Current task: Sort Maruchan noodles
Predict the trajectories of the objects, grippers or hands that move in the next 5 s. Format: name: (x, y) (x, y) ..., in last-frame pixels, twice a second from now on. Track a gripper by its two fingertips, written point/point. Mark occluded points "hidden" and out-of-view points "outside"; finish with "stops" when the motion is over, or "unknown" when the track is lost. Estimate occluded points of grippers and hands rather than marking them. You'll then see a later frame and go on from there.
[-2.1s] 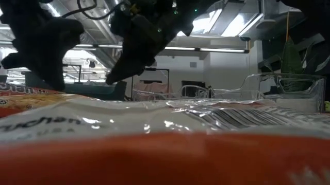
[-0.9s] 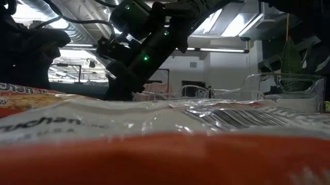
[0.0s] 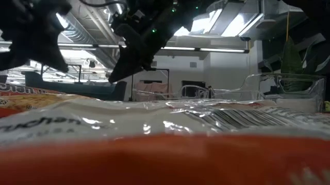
yellow and blue Maruchan noodle packet: hidden hidden hidden (60, 85) (62, 85) (67, 86) (77, 90) (78, 91) (79, 87) (96, 82) (105, 68)
robot's left gripper: (67, 73)/(67, 73) (58, 108)/(58, 108) (42, 119)/(42, 119) (31, 129)/(31, 129) (35, 127)/(35, 127) (46, 124)/(46, 124) (57, 123)/(57, 123) (59, 122)/(59, 122) (67, 96)/(69, 93) (76, 48)/(78, 43) (94, 6)/outside
robot's right gripper: (110, 81)/(111, 82) (112, 83)/(114, 85) (106, 77)/(106, 78) (106, 102)/(99, 92) (86, 79)/(87, 72) (88, 73)/(83, 65) (88, 94)/(82, 82) (88, 96)/(86, 90) (89, 94)/(88, 91) (103, 80)/(104, 79) (118, 48)/(119, 49)

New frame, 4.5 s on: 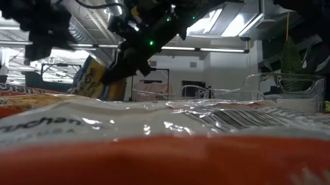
yellow and blue Maruchan noodle packet: (96, 82) (105, 68) (112, 57) (109, 55) (106, 51) (100, 50) (88, 55) (69, 70) (72, 80) (75, 85) (76, 85)
robot's left gripper: (76, 48)/(78, 43) (94, 6)/outside (91, 34)/(92, 25) (98, 51)/(101, 43) (102, 66)/(106, 59) (103, 65)/(106, 61) (87, 66)/(94, 61) (61, 85)/(71, 82) (62, 86)/(73, 82) (61, 84)/(77, 78) (95, 46)/(102, 34)
robot's right gripper: (103, 80)/(104, 79) (118, 48)/(119, 49) (119, 47)/(119, 47) (118, 46)/(118, 46) (111, 35)/(111, 36) (111, 36)/(113, 38) (136, 11)/(139, 17) (142, 19)/(145, 25) (142, 19)/(144, 25) (144, 22)/(146, 28) (145, 24)/(147, 30)

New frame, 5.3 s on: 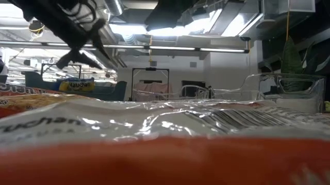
yellow and blue Maruchan noodle packet: (76, 85) (76, 85) (76, 85) (76, 85) (76, 85) (76, 85) (67, 86) hidden hidden hidden hidden
robot's left gripper: (103, 69)/(111, 60) (83, 75)/(90, 72) (89, 54)/(93, 52) (92, 75)/(92, 75) (77, 68)/(77, 68) (101, 73)/(101, 73) (78, 84)/(78, 84) (74, 70)/(74, 70) (55, 75)/(55, 75) (79, 80)/(79, 80) (104, 53)/(104, 53)
robot's right gripper: (145, 24)/(147, 30) (146, 25)/(148, 31) (146, 25)/(148, 31) (146, 26)/(149, 32) (148, 28)/(150, 33) (148, 28)/(150, 33) (150, 30)/(152, 35) (148, 27)/(150, 33) (143, 34)/(145, 40) (144, 48)/(146, 53) (148, 100)/(141, 95)

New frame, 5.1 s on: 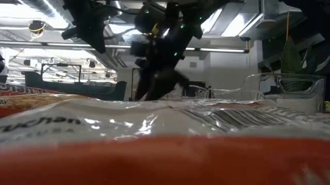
yellow and blue Maruchan noodle packet: hidden hidden hidden hidden hidden (93, 42) (85, 45) (80, 70) (71, 77) (68, 81) (69, 81)
robot's left gripper: (104, 53)/(105, 52) (102, 53)/(106, 51) (102, 53)/(106, 51) (102, 53)/(106, 51) (100, 46)/(103, 43) (79, 15)/(83, 11) (76, 16)/(79, 12) (75, 17)/(78, 13) (73, 20)/(76, 16) (78, 41)/(81, 37) (77, 47)/(76, 43)
robot's right gripper: (144, 107)/(137, 101) (138, 125)/(131, 110) (136, 119)/(135, 116) (136, 110)/(136, 110) (117, 59)/(117, 59) (96, 13)/(96, 13) (87, 34)/(87, 34) (88, 54)/(88, 54) (82, 60)/(83, 63) (94, 43)/(96, 52) outside/(124, 1)

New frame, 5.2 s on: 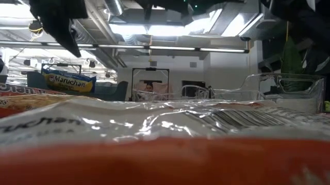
yellow and blue Maruchan noodle packet: (69, 81) (69, 82) (73, 86) (80, 81) (90, 75) (93, 75) (86, 88) (67, 88) (57, 90) stops
robot's left gripper: (80, 57)/(77, 54) (76, 75)/(70, 76) (72, 83)/(69, 86) (84, 71)/(84, 71) (98, 56)/(98, 56) (99, 65)/(99, 65) (84, 76)/(84, 76) (60, 80)/(60, 80) (43, 83)/(47, 82) (79, 40)/(81, 38) (62, 32)/(62, 29)
robot's right gripper: outside outside outside outside outside outside outside outside outside/(142, 1) outside outside

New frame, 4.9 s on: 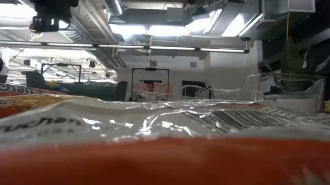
orange Maruchan noodle packet: (34, 105) (34, 105) (37, 105) (41, 104) (44, 106) stops
orange and white noodle packet with barcode: (165, 143) (165, 143) (168, 143) (172, 144) stops
robot's left gripper: (70, 23)/(70, 19) outside outside (42, 103)/(42, 103) (119, 58)/(119, 58) (54, 75)/(54, 75) (4, 99)/(4, 99) (16, 124)/(16, 124) (92, 92)/(92, 92) (87, 114)/(87, 114) (90, 103)/(90, 103)
robot's right gripper: outside outside outside outside outside (153, 7)/(151, 18) (146, 40)/(146, 51) (146, 42)/(146, 52) (145, 44)/(145, 53) (145, 50)/(147, 59) (148, 58)/(151, 65)

